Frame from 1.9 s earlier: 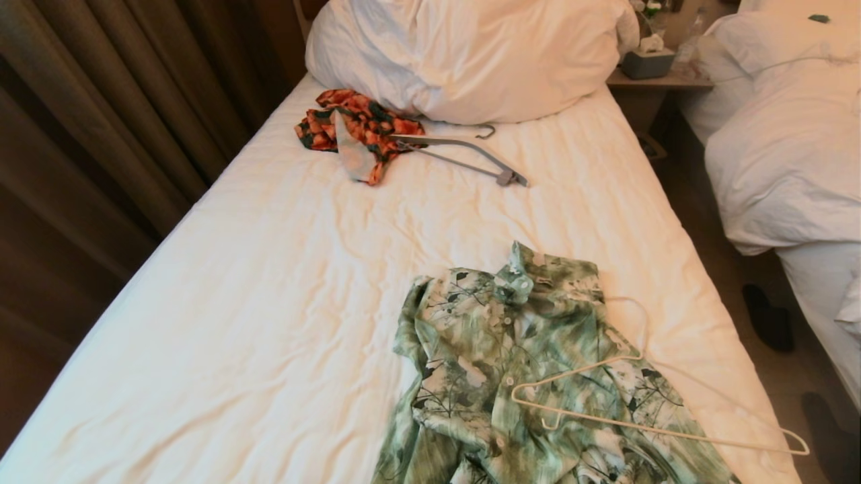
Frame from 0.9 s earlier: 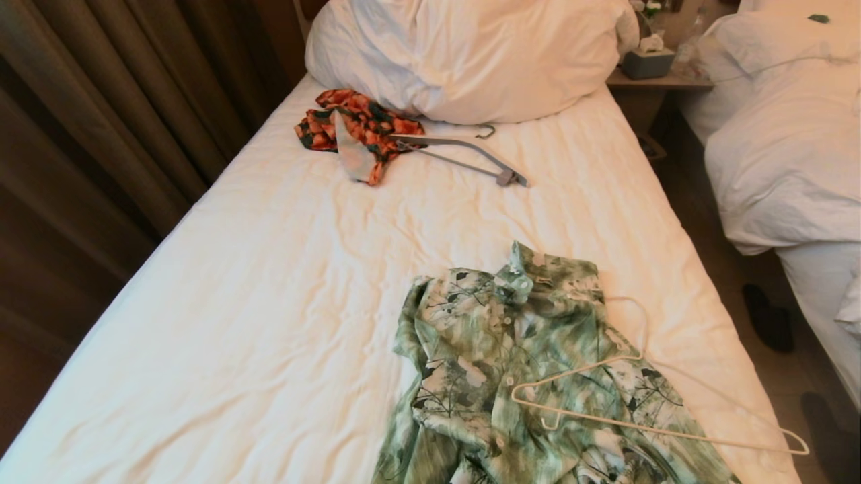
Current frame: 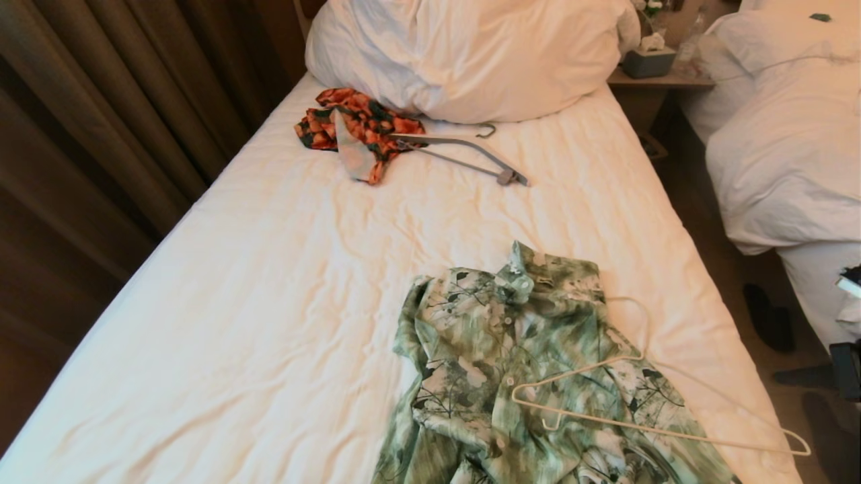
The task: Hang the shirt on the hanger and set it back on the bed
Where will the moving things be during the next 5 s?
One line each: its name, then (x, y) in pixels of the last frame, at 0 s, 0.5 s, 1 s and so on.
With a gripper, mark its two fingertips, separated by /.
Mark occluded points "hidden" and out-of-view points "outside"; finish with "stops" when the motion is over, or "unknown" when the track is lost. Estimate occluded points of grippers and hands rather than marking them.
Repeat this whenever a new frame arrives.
cream wire hanger: (648, 390) (648, 390) (648, 390) (648, 391) (648, 391) (646, 391) (644, 392) (643, 393) (658, 387) (689, 367) (720, 340)
robot's right gripper: (776, 381)/(777, 382) (751, 374)/(752, 374) (743, 385)/(748, 385) (717, 385)/(724, 382) (718, 417)/(714, 402) (691, 423)/(685, 406) (679, 421)/(673, 406) (676, 414)/(676, 413) (696, 400)/(695, 399) (736, 381)/(735, 379) (765, 348)/(764, 346)

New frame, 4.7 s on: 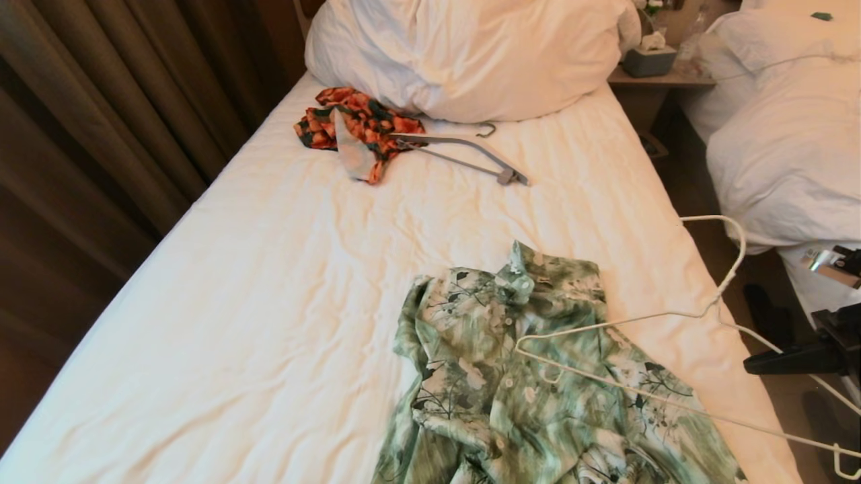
cream wire hanger: (700, 359) (730, 330) (761, 301) (787, 276) (796, 263) (802, 247) (805, 248) (807, 249) (804, 253) (789, 258) (774, 263)
robot's left gripper: outside outside outside (110, 461)/(112, 462) (285, 356)/(286, 356) (447, 330)/(448, 330) (511, 310)/(525, 316) (502, 280)/(545, 297) (501, 285)/(553, 307) (486, 273)/(525, 291) (495, 279)/(496, 279)
robot's right gripper: (748, 372)/(747, 370) (777, 341)/(776, 339) (809, 318)/(809, 316) (830, 300)/(830, 298) (842, 284)/(842, 282) (848, 271)/(848, 270) (848, 269)/(848, 268) (849, 271)/(849, 270) (849, 274)/(849, 273) (847, 274)/(847, 273) (838, 277)/(838, 276)

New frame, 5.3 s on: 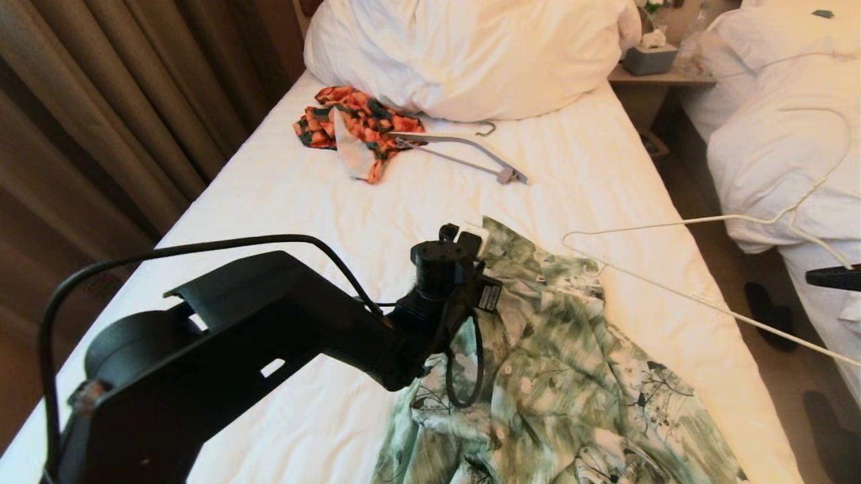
cream wire hanger: (764, 266) (723, 268) (681, 270) (643, 271) (612, 272) (592, 276) (582, 275) (578, 275) (573, 272) stops
green floral shirt: (540, 378) (540, 371) (540, 364) (542, 358) (551, 355) (559, 355) (563, 357) (562, 357) (562, 359) stops
robot's left gripper: (482, 265)/(483, 265) (470, 228)/(471, 228) (481, 215)/(483, 215) (527, 207)/(529, 208) (554, 192)/(556, 192) (602, 201)/(604, 201) (643, 215)/(645, 216) (580, 197)/(582, 198) (623, 206)/(625, 207) (614, 229)/(657, 244) (597, 228)/(679, 259)
robot's right gripper: (805, 282)/(805, 281) (763, 288)/(763, 287) (707, 285)/(706, 284) (685, 288)/(685, 286) (645, 288)/(645, 286) (626, 286)/(626, 284) (610, 289)/(610, 288) (612, 283)/(612, 282) (603, 275)/(603, 273) (598, 276)/(598, 274) (592, 272)/(592, 270)

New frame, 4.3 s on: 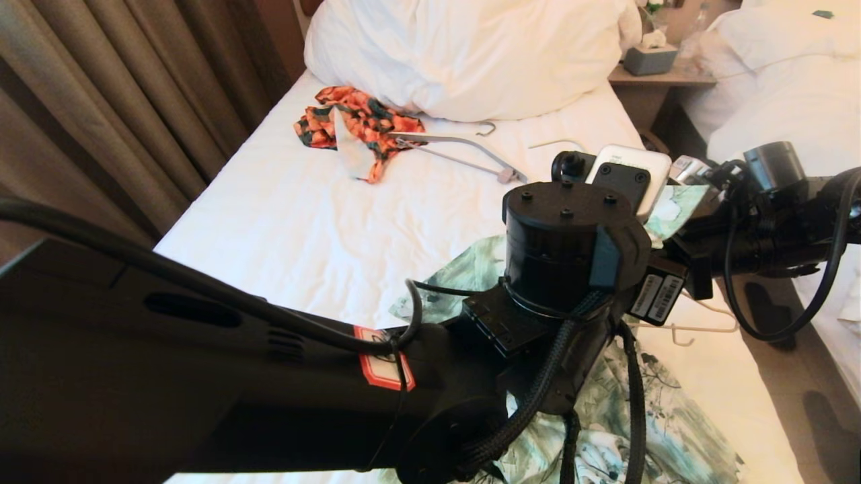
green floral shirt: (564, 362) (561, 363) (559, 365) (556, 367) (547, 371) stops
robot's left gripper: (623, 230)/(643, 237) (600, 227)/(672, 253) (584, 233)/(677, 269) (536, 208)/(629, 237) (506, 204)/(598, 231) (562, 255)/(677, 305) (478, 278)/(533, 301) (466, 293)/(467, 293) (487, 283)/(488, 284) (511, 280)/(529, 306) (491, 268)/(515, 311)

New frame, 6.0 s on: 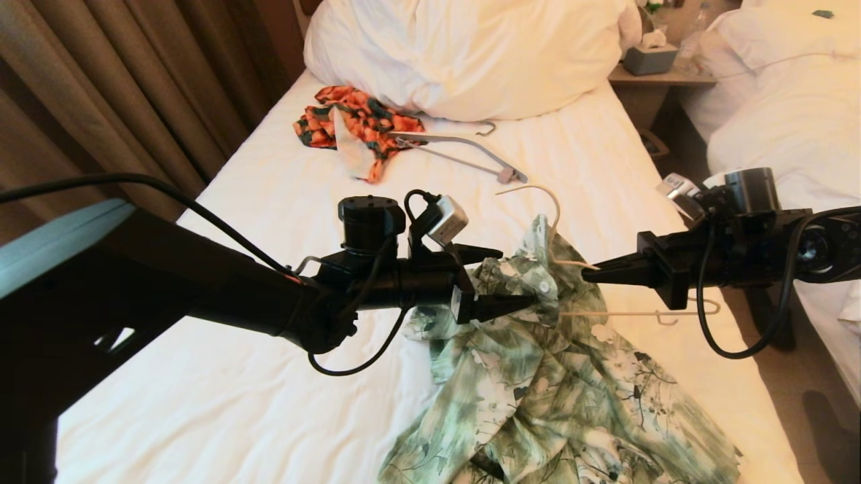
cream wire hanger: (556, 277) (552, 278) (550, 278) (547, 284) (549, 297) (534, 295) (526, 291) (516, 286) (505, 280) (499, 275) (495, 268)
green floral shirt: (545, 375) (545, 374) (545, 374) (545, 375) (545, 379) (542, 378) (540, 376) (538, 375) (534, 372) (529, 370) (526, 367)
robot's left gripper: (502, 255)/(532, 302) (524, 257)/(560, 306) (536, 257)/(574, 309) (543, 268)/(569, 302) (550, 289)/(552, 292) (534, 288)/(536, 291) (530, 286)/(532, 289) (519, 279)/(521, 282) (508, 285)/(510, 288) (499, 269)/(502, 271) (498, 268)/(501, 270)
robot's right gripper: (582, 278)/(582, 276) (579, 280)/(579, 278) (578, 281)/(577, 279) (576, 282)/(575, 280) (576, 280)/(576, 279) (586, 282)/(586, 281) (599, 281)/(598, 278) (633, 297)/(626, 276) (693, 320)/(680, 294) (711, 343)/(708, 315) (692, 303)/(695, 302)

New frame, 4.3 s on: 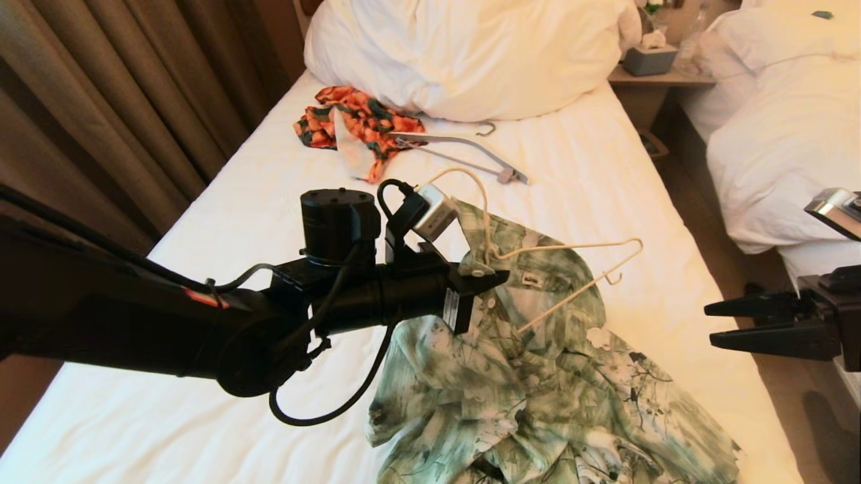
cream wire hanger: (500, 276) (495, 273) (495, 258) (491, 254) (486, 252) (481, 250) (476, 248) (471, 245) (466, 247) (463, 256) (460, 264)
green floral shirt: (530, 370) (527, 369) (525, 362) (521, 360) (517, 359) (513, 358) (509, 357) (509, 355) (509, 352) stops
robot's left gripper: (503, 273)/(506, 275) (498, 272)/(501, 274) (500, 256)/(503, 259) (497, 252)/(500, 254) (492, 247)/(495, 250) (485, 246)/(488, 248) (482, 246)/(485, 248) (481, 244)/(484, 246) (469, 249)/(472, 251) (463, 258)/(466, 261) (463, 261)/(466, 264)
robot's right gripper: (709, 343)/(705, 313) (706, 324)/(706, 312) (652, 317)/(653, 317) (607, 324)/(630, 327) (554, 328)/(591, 337) (532, 322)/(585, 345) (521, 323)/(571, 343) (551, 332)/(553, 332) (596, 293)/(598, 294) (623, 257)/(625, 258) (634, 219)/(635, 220)

